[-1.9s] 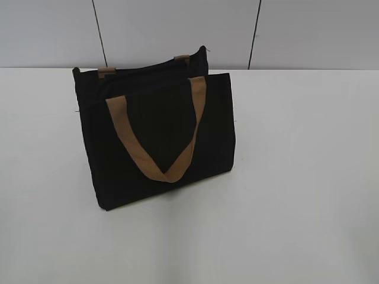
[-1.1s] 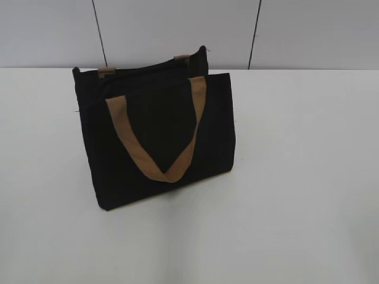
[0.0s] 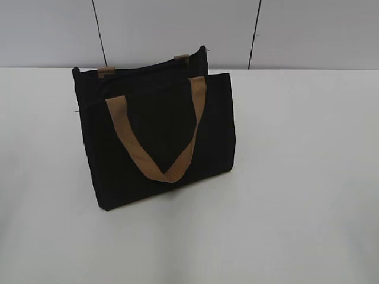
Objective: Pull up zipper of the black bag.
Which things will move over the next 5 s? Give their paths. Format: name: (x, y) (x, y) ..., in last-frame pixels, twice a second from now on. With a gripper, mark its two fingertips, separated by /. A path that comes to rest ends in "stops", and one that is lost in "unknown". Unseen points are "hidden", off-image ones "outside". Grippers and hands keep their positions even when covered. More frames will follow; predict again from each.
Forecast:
metal zipper pull with ring: hidden hidden hidden hidden hidden hidden hidden (60, 83) (56, 79) (65, 75) (66, 74)
robot's left gripper: outside outside (34, 124)/(49, 136) (65, 135)/(76, 153) (83, 135)/(91, 153) (103, 139)/(110, 159) (106, 144)/(107, 149) (77, 116)/(79, 119) (39, 79)/(42, 83) (15, 47)/(19, 51) (12, 48)/(16, 52)
robot's right gripper: outside outside outside outside outside outside outside outside outside outside (83, 69)/(114, 54)

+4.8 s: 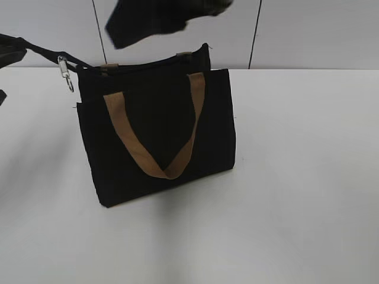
metal zipper pull with ring: (66, 74) hidden hidden (66, 70) (70, 63) (74, 58) (73, 59) hidden (114, 72) (142, 70) (181, 64)
robot's left gripper: (15, 47)/(18, 51) (11, 49)/(15, 54) (12, 51)/(15, 55) (15, 50)/(19, 54) (21, 49)/(24, 54) (21, 49)/(25, 54) (20, 49)/(24, 54) (11, 69)/(14, 73) (14, 90)/(18, 94) (7, 91)/(10, 95) (5, 91)/(9, 95)
robot's right gripper: (122, 35)/(154, 22) (43, 85)/(71, 71) (51, 92)/(75, 81) (63, 96)/(85, 85) (64, 90)/(85, 81) (63, 83)/(85, 75) (72, 78)/(76, 77) (74, 90)/(77, 89) (119, 90)/(119, 90) (155, 79)/(155, 79) (215, 64)/(215, 64)

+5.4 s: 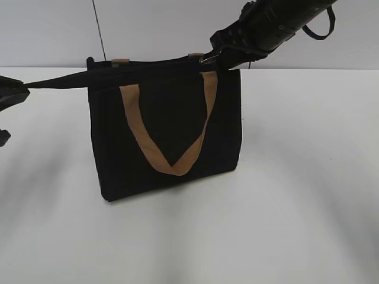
metal zipper pull with ring: (209, 59) (190, 61) stops
robot's left gripper: (14, 90)/(17, 94) (18, 78)/(40, 102) (43, 94)/(68, 112) (2, 97)/(28, 111) outside outside outside outside outside stops
robot's right gripper: (229, 66)/(229, 66) (227, 61)/(248, 53) (245, 44)/(266, 30) (295, 36)/(317, 17) (369, 28)/outside outside outside outside outside stops

